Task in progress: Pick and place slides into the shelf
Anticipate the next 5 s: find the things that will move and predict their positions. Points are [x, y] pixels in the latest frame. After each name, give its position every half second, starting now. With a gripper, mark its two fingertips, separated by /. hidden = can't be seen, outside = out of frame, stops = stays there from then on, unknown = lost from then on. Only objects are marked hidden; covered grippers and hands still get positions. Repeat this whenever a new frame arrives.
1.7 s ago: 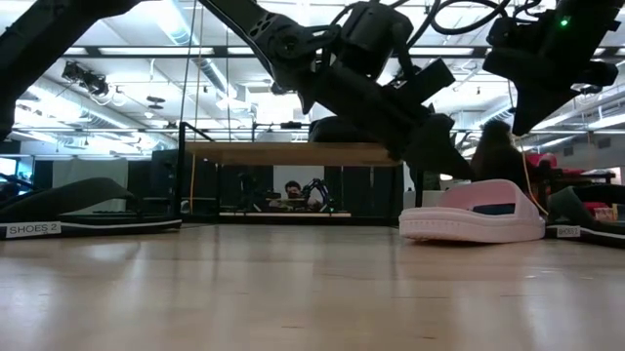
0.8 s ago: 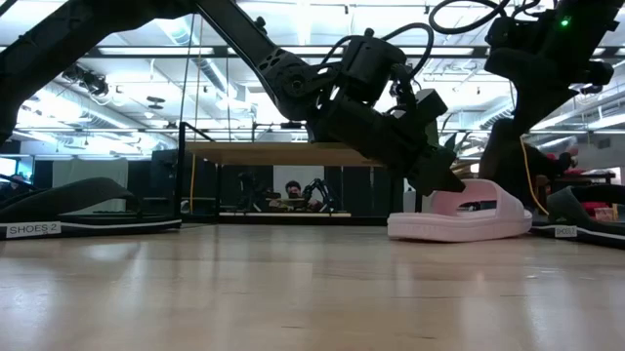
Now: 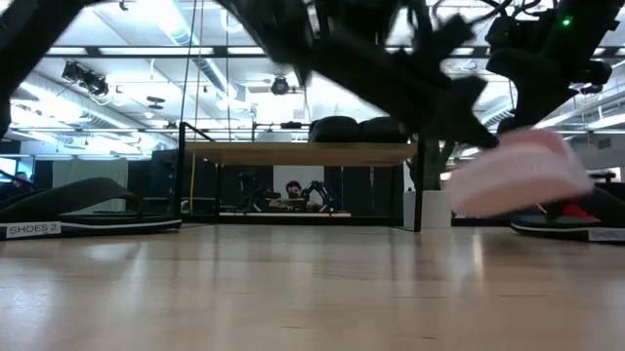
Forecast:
pink slide: [519, 175] [346, 60] [237, 26] [238, 73] [256, 90] [257, 111] [251, 129] [246, 132] stops
robot's left gripper: [497, 137]/[498, 138] [353, 35]/[353, 35] [243, 10]/[243, 10] [230, 54]/[230, 54] [258, 72]/[258, 72] [264, 96]/[264, 96] [250, 115]/[250, 115] [237, 120]/[238, 123] [249, 108]/[252, 113] [286, 92]/[286, 92] [303, 133]/[303, 133]
robot's right gripper: [515, 134]/[515, 134] [521, 126]/[521, 126] [522, 124]/[523, 124] [522, 124]/[522, 124] [522, 124]/[522, 124] [519, 123]/[520, 123] [519, 123]/[519, 123] [516, 118]/[517, 118] [515, 119]/[516, 119] [514, 118]/[514, 118] [512, 114]/[513, 114]

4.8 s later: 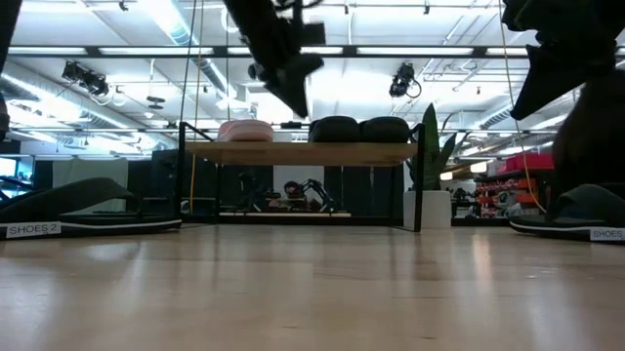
pink slide: [245, 132] [245, 132] [235, 131] [226, 130] stops
robot's left gripper: [305, 116]/[305, 117] [284, 140]/[284, 140] [241, 140]/[241, 140] [216, 134]/[216, 134] [210, 134]/[211, 136] [200, 114]/[200, 116] [192, 17]/[192, 17] [182, 13]/[182, 13] stops
robot's right gripper: [514, 118]/[514, 118] [511, 111]/[511, 111] [509, 110]/[510, 110] [509, 110]/[509, 110] [505, 107]/[505, 107] [480, 43]/[480, 44] [519, 31]/[519, 32] outside outside outside outside

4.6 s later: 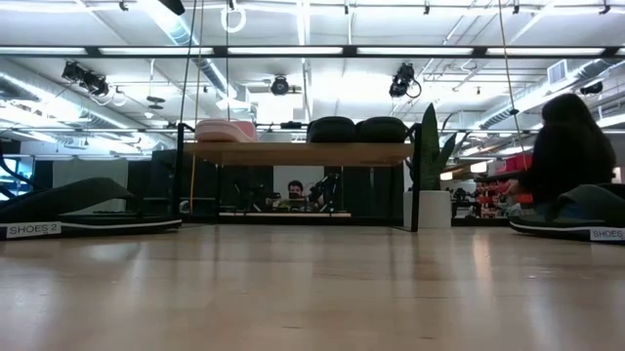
pink slide: hidden hidden hidden hidden hidden hidden [327, 30] [307, 64] [295, 101] [290, 127] [290, 126]
robot's left gripper: [182, 13]/[182, 13] [182, 13]/[183, 13] [183, 13]/[183, 13] [184, 12]/[184, 12] [185, 12]/[185, 12] [190, 8]/[190, 8] [196, 1]/[197, 1] [198, 5]/[199, 5] [202, 12]/[203, 13] [201, 15]/[201, 15] [198, 18]/[198, 18]
robot's right gripper: outside outside outside outside outside outside [309, 20]/[310, 19] [293, 45]/[293, 45] [288, 93]/[289, 93] [285, 120]/[286, 117] [284, 114]/[289, 104]

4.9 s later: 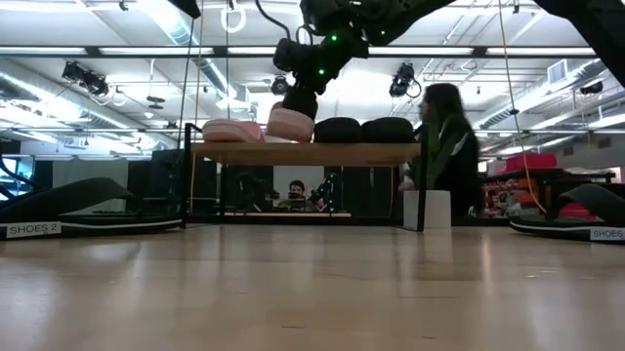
robot's left gripper: [199, 17]/[199, 17] [197, 19]/[198, 19] [193, 22]/[194, 22] [133, 14]/[133, 13] [101, 7]/[101, 6] [101, 70]/[102, 69] [80, 97]/[81, 98] [99, 150]/[100, 148] [104, 172]/[105, 170] [94, 179]/[98, 173] [103, 149]/[106, 142]
robot's right gripper: [284, 111]/[288, 102] [291, 132]/[294, 121] [294, 81]/[297, 71] [447, 14]/[446, 26] [540, 110]/[543, 114] [541, 132]/[546, 133] [541, 132]/[545, 133] [541, 132]/[545, 133] [529, 126]/[535, 128] stops

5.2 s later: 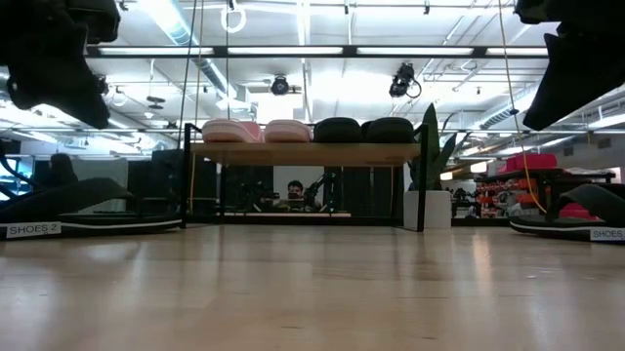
black flip-flop with white stripe: [83, 212] [83, 212] [83, 212] [83, 212] [83, 212] [115, 177] [166, 199] [203, 218] [206, 218] [206, 218] [216, 217]
robot's left gripper: [104, 124]/[106, 116] [66, 152]/[70, 147] [62, 154]/[67, 150] [63, 186]/[67, 189] [66, 203]/[71, 207] [169, 155]/[170, 155] [230, 167]/[230, 167] [254, 189]/[263, 190] [250, 182]/[259, 179] [191, 188]/[191, 188] [192, 218]/[193, 218]
robot's right gripper: [526, 124]/[533, 127] [525, 124]/[532, 127] [524, 123]/[531, 127] [524, 123]/[531, 127] [524, 122]/[530, 127] [513, 116]/[520, 120] [512, 116]/[519, 120] stops

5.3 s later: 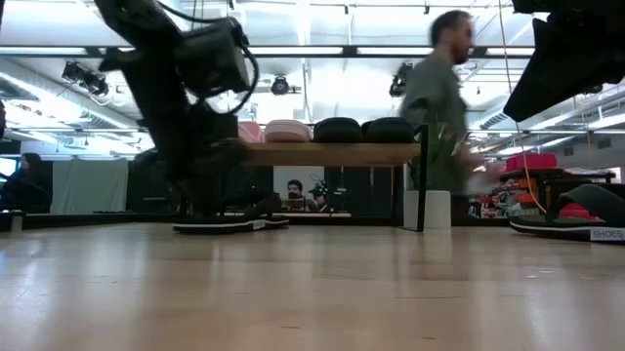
black flip-flop with white stripe: [580, 216] [580, 216] [580, 216] [580, 216] [580, 216] [580, 216] [580, 216] [580, 216] [580, 216] [572, 204] [532, 140]
robot's left gripper: [210, 215]/[210, 216] [231, 210]/[232, 210] [245, 205]/[246, 205] [265, 203]/[265, 203] [268, 225]/[268, 225] [273, 221]/[273, 220] [281, 218]/[281, 218] [305, 132]/[305, 131] [318, 91]/[319, 89] [327, 51]/[328, 49] [328, 53]/[328, 51]
robot's right gripper: [506, 112]/[513, 118] [506, 113]/[513, 118] [506, 113]/[513, 118] [507, 113]/[513, 118] [503, 111]/[509, 115] [497, 113]/[504, 117] [497, 113]/[504, 117] [530, 133]/[537, 138] [616, 158]/outside [593, 203]/[612, 201] [588, 201]/[590, 201]

